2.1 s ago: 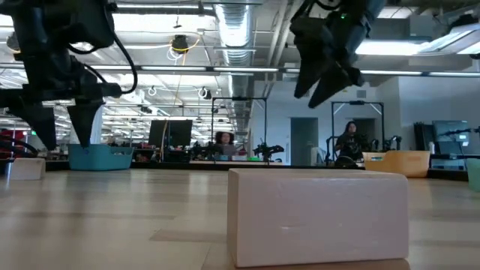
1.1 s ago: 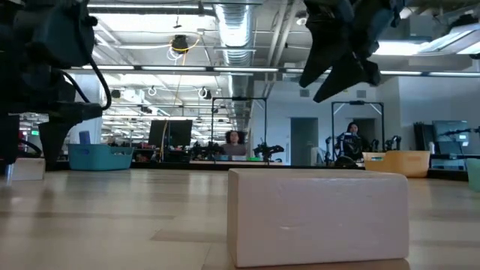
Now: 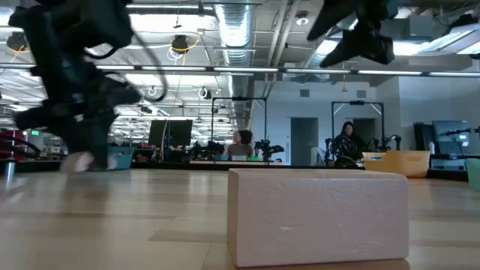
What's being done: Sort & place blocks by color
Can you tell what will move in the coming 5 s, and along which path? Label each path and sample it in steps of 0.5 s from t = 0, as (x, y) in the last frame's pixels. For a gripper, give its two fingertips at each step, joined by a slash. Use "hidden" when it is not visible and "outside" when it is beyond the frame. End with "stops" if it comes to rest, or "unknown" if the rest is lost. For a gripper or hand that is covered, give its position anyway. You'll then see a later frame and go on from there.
small pale wooden block: (81, 161) (172, 75) (242, 8) (226, 21) (225, 26) (261, 64) (339, 117) hidden hidden hidden hidden
robot's left gripper: (93, 167)/(102, 167) (243, 44)/(246, 31) (255, 7)/outside (237, 21)/(233, 9) (236, 25)/(233, 13) (236, 48)/(237, 29) (210, 98)/(221, 81) (211, 93)/(220, 81) (207, 98)/(216, 87) (192, 94)/(204, 83) (177, 101)/(192, 85)
robot's right gripper: (309, 38)/(322, 66) outside outside (235, 14)/(237, 14) (229, 19)/(229, 18) (245, 43)/(246, 43) (343, 116)/(345, 116) (380, 140)/(384, 139) (394, 152)/(399, 148) (372, 140)/(386, 134) (340, 106)/(349, 111)

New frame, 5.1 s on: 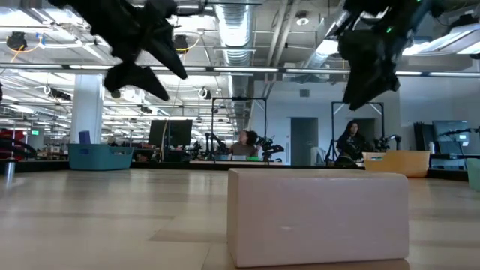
tan wooden block: hidden hidden hidden hidden hidden hidden hidden hidden (89, 75) (205, 54) (276, 48)
robot's left gripper: (169, 99)/(185, 80) (83, 121)/(110, 91) outside outside outside outside outside outside (77, 90)/(81, 74) (267, 31)/(274, 21) (278, 61)/(284, 60)
robot's right gripper: (343, 100)/(351, 107) (347, 80)/(352, 94) (398, 84)/(398, 99) (436, 71)/(435, 90) (454, 69)/(454, 88) (450, 70)/(451, 88) (450, 69)/(451, 88) (450, 68)/(451, 87) (398, 31)/(404, 58) outside/(321, 27) (277, 40)/(288, 67)

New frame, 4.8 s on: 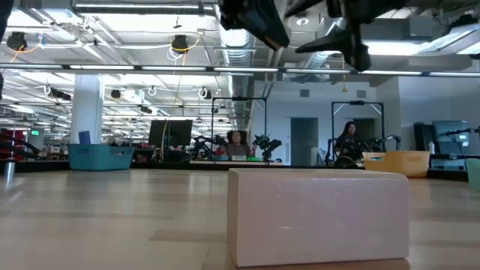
tan wooden block: (274, 41) (281, 58) (301, 87) (371, 124) hidden hidden hidden hidden hidden hidden hidden
pale rectangular wooden block: (318, 218) (318, 218) (318, 218) (318, 218) (318, 218) (318, 218) (318, 218) (318, 218) (318, 218) (318, 218) (341, 215)
robot's left gripper: (276, 50)/(283, 47) (287, 60)/(292, 60) (282, 73)/(288, 73) (266, 95)/(273, 93) (266, 94)/(273, 92) (261, 99)/(268, 98) (277, 91)/(281, 78) (289, 62)/(299, 27) (309, 30)/outside (313, 114)/(362, 48) (254, 219)/(264, 234)
robot's right gripper: (285, 19)/(296, 53) (273, 48)/(283, 71) (286, 74)/(290, 81) (369, 131)/(378, 131) (387, 142)/(409, 137) (363, 134)/(383, 133) (339, 123)/(354, 131) (362, 103)/(379, 117) (387, 74)/(399, 97) (422, 60)/(431, 88) (450, 77)/(462, 105)

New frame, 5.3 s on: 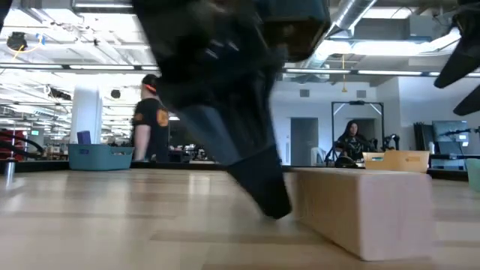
pale rectangular wooden block: (365, 212) (374, 214) (378, 214) stops
robot's left gripper: (271, 211)/(277, 213) (325, 153)/(325, 153) (314, 39)/(314, 39) (323, 35)/(324, 35) (323, 67)/(326, 36) (316, 106)/(357, 70) (339, 112)/(396, 70) (381, 87)/(455, 15) (431, 54)/outside (384, 110)/(351, 116) (394, 141)/(427, 110)
robot's right gripper: (429, 85)/(450, 111) (410, 32)/(426, 66) outside/(407, 34) outside/(367, 32) outside/(380, 41) (377, 14)/(396, 61) outside/(430, 55) outside outside outside outside

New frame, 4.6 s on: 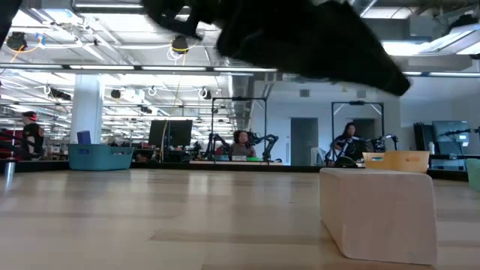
pale rectangular wooden block: (378, 214) (378, 214) (378, 214) (359, 204) (362, 145) (358, 35) hidden hidden hidden (316, 9) hidden
robot's left gripper: (403, 94)/(383, 90) (391, 141)/(433, 109) (370, 196)/(437, 208) (358, 200)/(396, 228) (350, 138)/(392, 129) (366, 22)/outside outside outside (320, 21)/(321, 6) (327, 0)/outside outside
robot's right gripper: outside outside outside outside outside outside/(445, 37) outside outside/(369, 30) (326, 15)/(329, 49) (318, 3)/(317, 38) outside/(318, 27)

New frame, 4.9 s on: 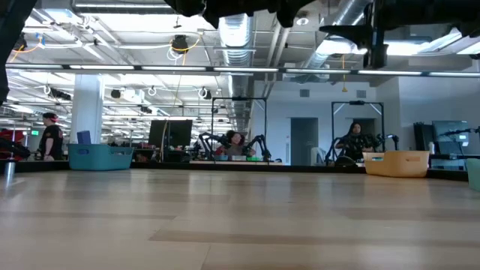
pale rectangular wooden block: hidden hidden (316, 12) (321, 7) (327, 8) (334, 50) (342, 92) (390, 134) hidden hidden hidden
robot's left gripper: outside (324, 2)/outside (322, 15)/(322, 2) (328, 2)/outside outside outside (292, 74)/(309, 60) (277, 91)/(290, 85) (262, 102)/(272, 99) (269, 101)/(283, 87) (279, 93)/(296, 75)
robot's right gripper: outside/(319, 28) outside/(324, 25) outside/(329, 16) outside/(324, 21) outside/(310, 2) outside (330, 89)/(338, 97) (379, 132)/(392, 135) (370, 137)/(395, 144) (305, 83)/(317, 105) (313, 56)/(322, 88)

